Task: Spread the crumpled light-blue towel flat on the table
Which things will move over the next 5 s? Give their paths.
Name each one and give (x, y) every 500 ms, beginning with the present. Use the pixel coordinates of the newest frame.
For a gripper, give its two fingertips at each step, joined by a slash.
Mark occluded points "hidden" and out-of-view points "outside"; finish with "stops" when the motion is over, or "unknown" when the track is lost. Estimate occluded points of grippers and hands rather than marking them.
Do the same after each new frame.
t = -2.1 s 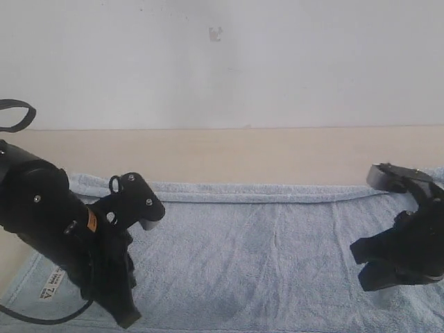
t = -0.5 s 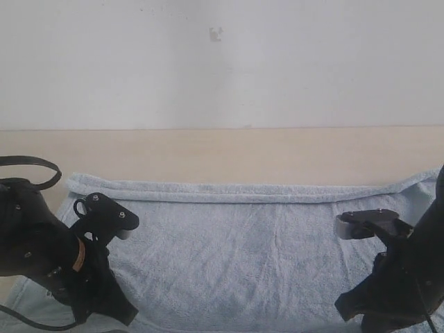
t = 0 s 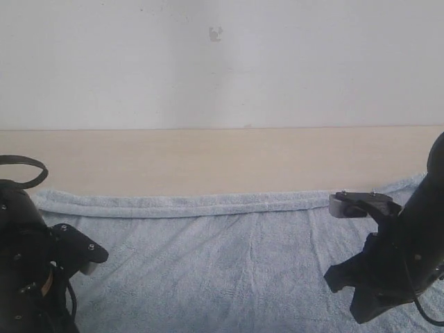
robot's left gripper: outside (44, 292)/(46, 295) (32, 186)/(34, 186) (61, 228)/(63, 229) (62, 219)/(64, 220) (78, 195)/(80, 195) (47, 216)/(50, 217) (56, 216)/(58, 216) (71, 180)/(73, 180) (119, 181)/(120, 182) (179, 212)/(180, 213)
robot's right gripper: (355, 318)/(356, 318) (346, 267)/(346, 267) (380, 212)/(380, 212) (389, 200)/(389, 200) (349, 203)/(349, 203) (339, 204)/(339, 204) (338, 203)/(339, 203) (338, 203)/(339, 203) (338, 202)/(338, 202) (318, 231)/(319, 231) (295, 212)/(295, 212)

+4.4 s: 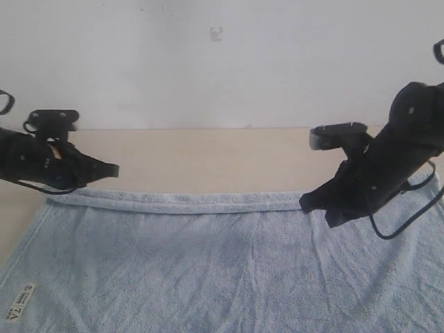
light-blue towel: (232, 266) (231, 264) (229, 262) (229, 261) (229, 261) (229, 261) (229, 260) (228, 257) stops
robot's left gripper: (94, 176)/(96, 176) (177, 207)/(179, 209) (172, 205)/(173, 206) (153, 188)/(155, 189) (125, 238)/(127, 239) (117, 253)/(120, 254) (116, 255)/(118, 256) (115, 257)/(117, 258) (115, 255)/(117, 256) (110, 202)/(112, 203) (61, 189)/(64, 189)
robot's right gripper: (328, 223)/(328, 223) (297, 219)/(297, 219) (297, 196)/(298, 196) (352, 180)/(352, 180) (232, 207)/(232, 206) (183, 205)/(183, 204) (188, 210)/(188, 210) (214, 168)/(214, 168) (205, 185)/(205, 185) (305, 185)/(305, 185) (426, 232)/(426, 232)

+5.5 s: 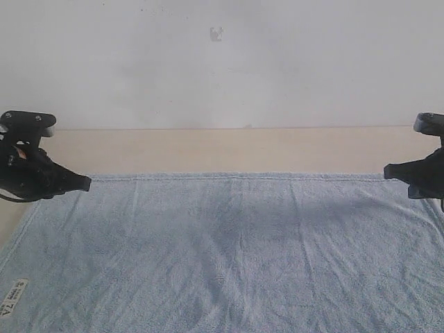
robot's left gripper: (60, 188)/(63, 189) (65, 199)/(67, 200) (71, 190)/(73, 190) (31, 125)/(33, 125) outside outside outside outside outside outside outside
robot's right gripper: (413, 195)/(413, 195) (412, 201)/(412, 201) (405, 191)/(405, 191) (397, 159)/(397, 159) outside outside outside outside outside stops

